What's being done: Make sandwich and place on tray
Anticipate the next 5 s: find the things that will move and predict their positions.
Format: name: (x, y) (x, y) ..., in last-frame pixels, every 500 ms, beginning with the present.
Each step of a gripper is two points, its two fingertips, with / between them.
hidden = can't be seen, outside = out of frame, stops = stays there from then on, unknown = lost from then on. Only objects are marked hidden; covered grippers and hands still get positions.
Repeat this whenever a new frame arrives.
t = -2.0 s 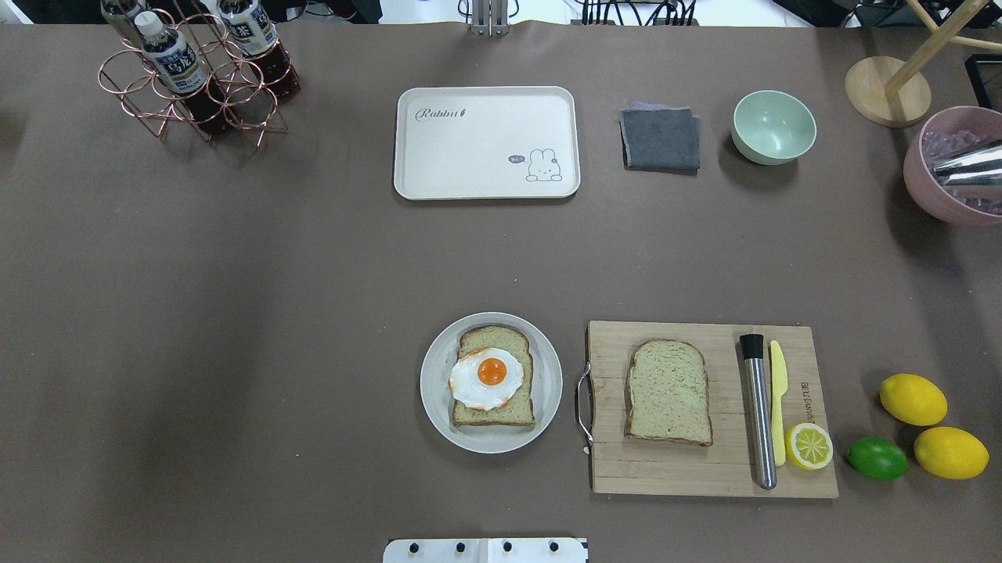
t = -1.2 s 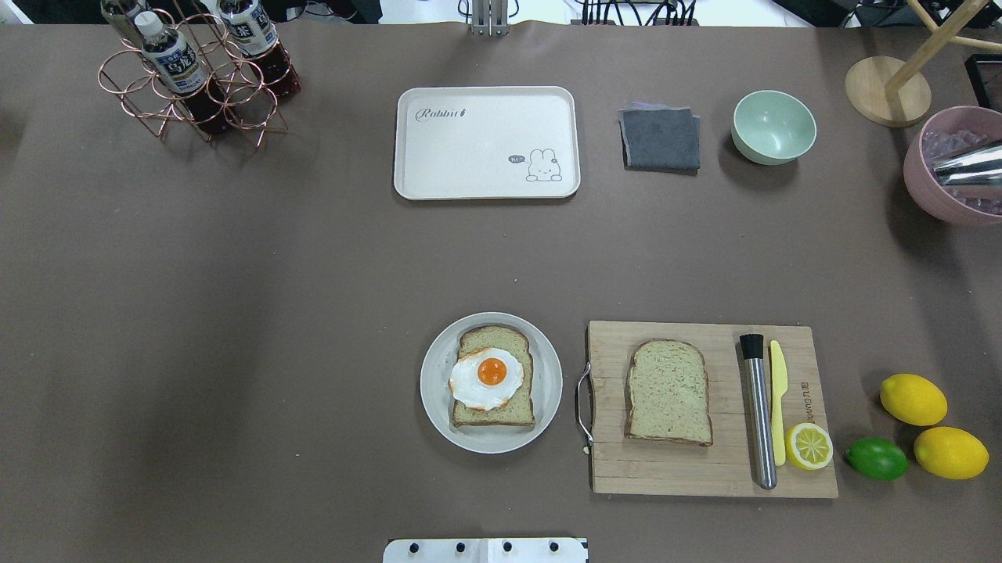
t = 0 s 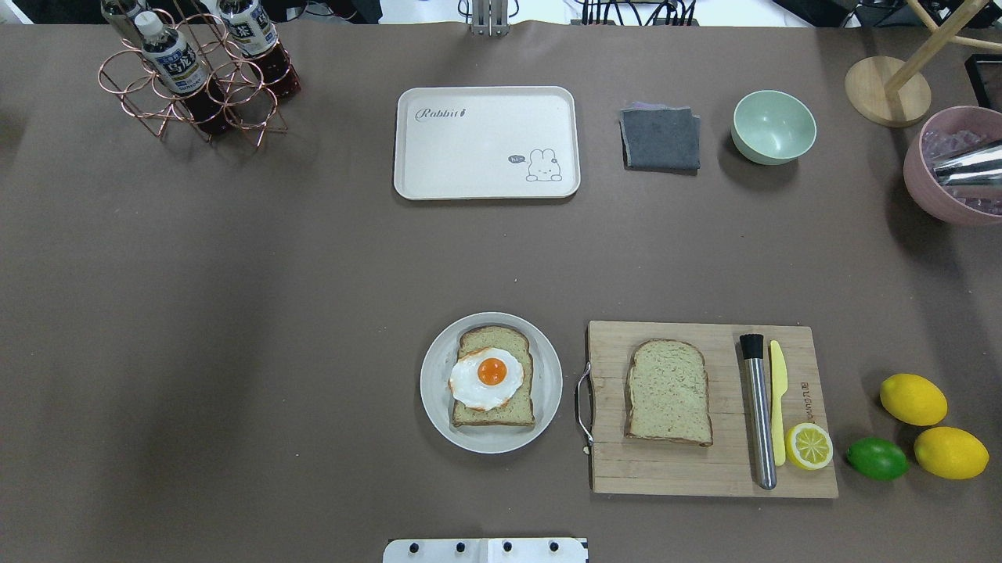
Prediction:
robot's left gripper: outside outside outside outside outside outside outside outside outside/(1, 146) outside/(32, 162) (101, 179)/(151, 174)
robot's right gripper: outside outside outside outside outside outside outside outside (992, 163)/outside (821, 180)/(870, 187) (732, 215)/(783, 220)

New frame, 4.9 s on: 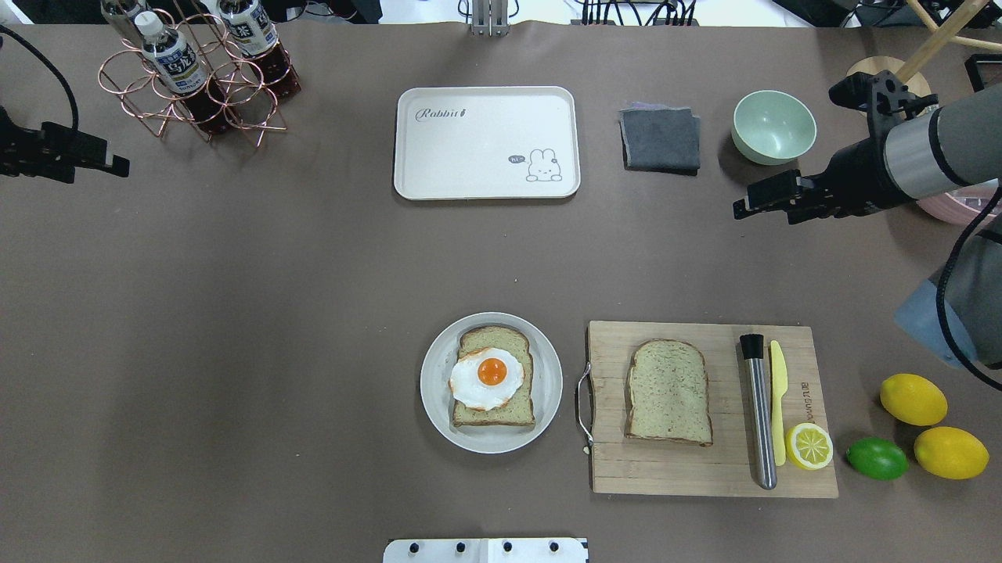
plain bread slice: (669, 393) (669, 393) (669, 393) (669, 393) (669, 393) (669, 393) (669, 393) (661, 389) (652, 385) (615, 370) (540, 367)
robot's left gripper: (88, 177)/(139, 172) (171, 187)/(222, 182) (186, 184)/(237, 180) stops
robot's right gripper: (736, 212)/(788, 217) (704, 249)/(756, 257) (667, 316)/(720, 322) (674, 359)/(722, 361) (680, 376)/(727, 377) (679, 386)/(723, 386) (679, 394)/(718, 393) (694, 393)/(700, 393) (684, 384)/(689, 384) (652, 360)/(655, 361) (569, 360)/(571, 361)

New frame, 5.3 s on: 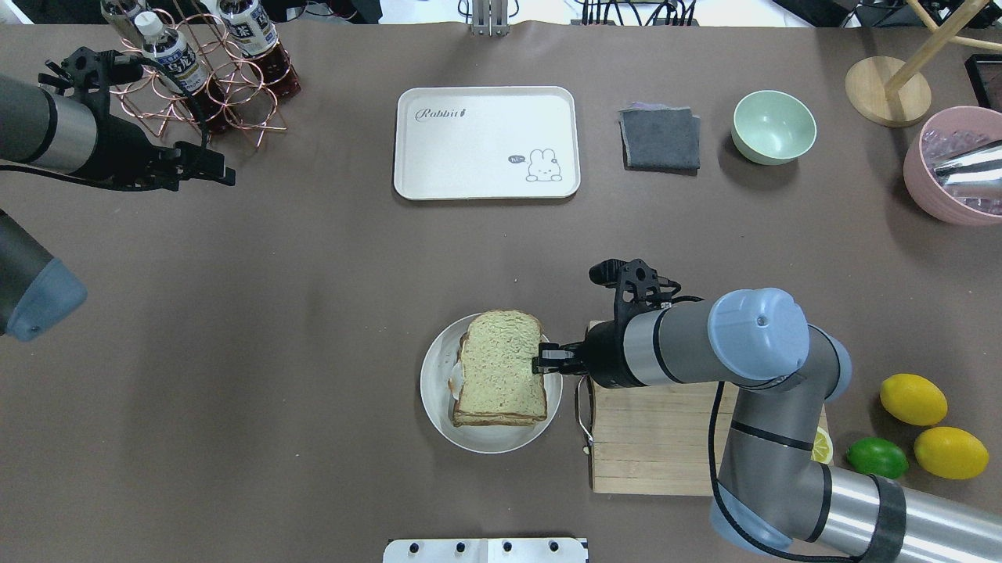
robot's left gripper: (185, 184)/(237, 180) (184, 185)/(235, 181) (185, 184)/(236, 180) (186, 184)/(237, 179) (197, 180)/(248, 173) (280, 212)/(331, 199) (347, 255)/(387, 247) (389, 314)/(422, 309) (410, 352)/(436, 349) (413, 364)/(436, 361) (416, 379)/(439, 376)
robot's right gripper: (539, 364)/(542, 364) (524, 369)/(527, 369) (523, 372)/(525, 372) (508, 369)/(539, 371) (510, 326)/(566, 335) (578, 234)/(635, 253) (668, 177)/(723, 195) (701, 163)/(756, 182) (708, 157)/(762, 176) stops

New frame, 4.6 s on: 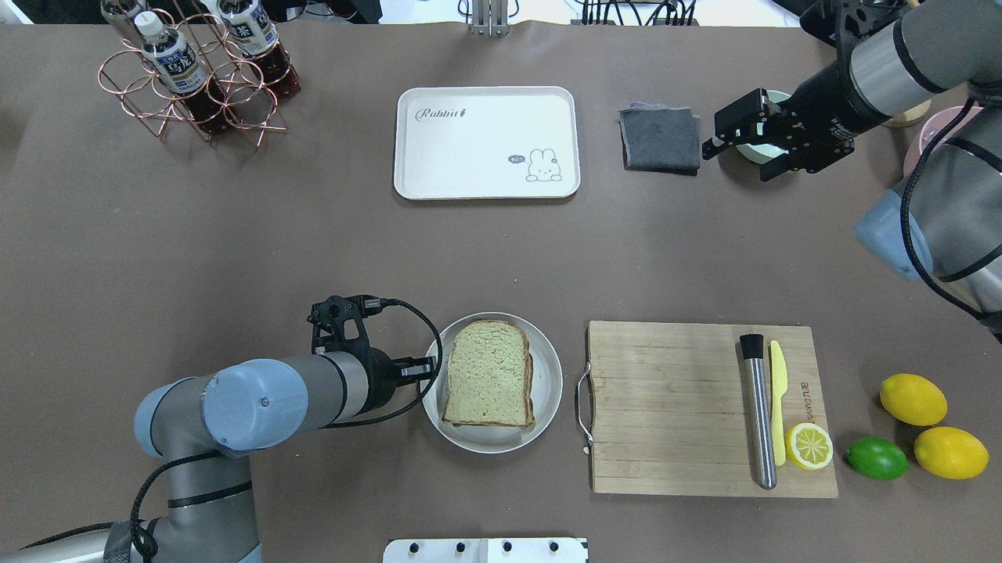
plain bread slice: (487, 374) (487, 374) (485, 375) (483, 350) (481, 324) (487, 251) (494, 176) (489, 124) (484, 119) (488, 128) (488, 130)
round white plate: (490, 382) (490, 382) (491, 383) (487, 357) (484, 332) (490, 258) (496, 183) (489, 130) (484, 125) (488, 135) (488, 137)
brown-crusted bread slice: (493, 377) (493, 377) (491, 378) (488, 353) (485, 327) (491, 254) (497, 180) (490, 129) (485, 124) (490, 133) (489, 135)
robot's left gripper: (414, 367)/(437, 364) (417, 383)/(440, 380) (431, 387)/(433, 386) (436, 382)/(438, 382) (422, 338)/(424, 338) (435, 268)/(436, 267) (452, 208)/(453, 207) (448, 170)/(450, 169) (444, 164)/(445, 163) (447, 170)/(449, 168) (435, 173)/(451, 154)

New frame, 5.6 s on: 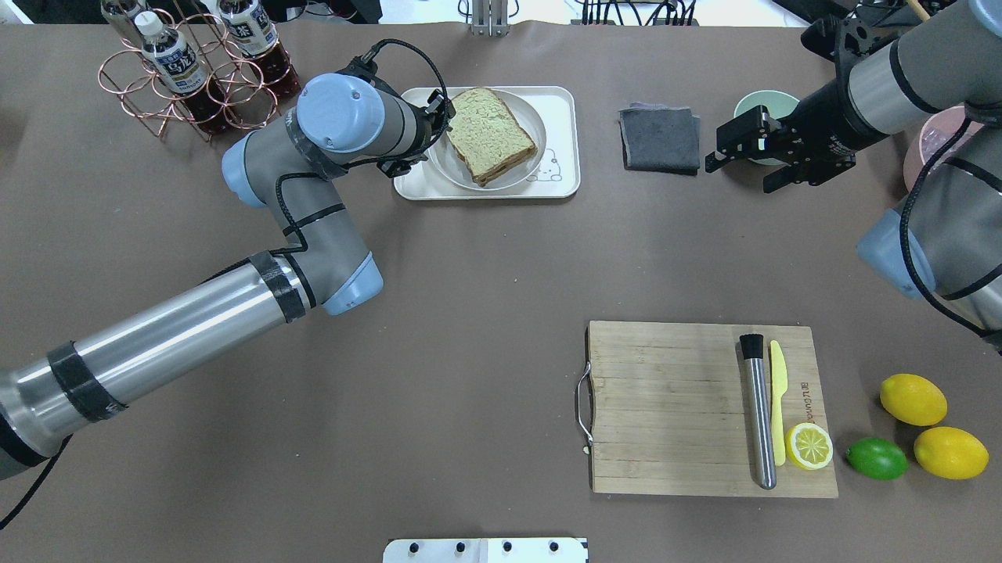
robot's left gripper: (427, 154)/(447, 129) (410, 167)/(446, 125) (347, 163)/(399, 123) (181, 135)/(250, 117) outside/(33, 98) outside outside outside outside outside outside
robot's right gripper: (709, 167)/(763, 185) (721, 163)/(775, 182) (763, 161)/(817, 180) (909, 175)/(969, 179) outside outside outside outside outside outside outside

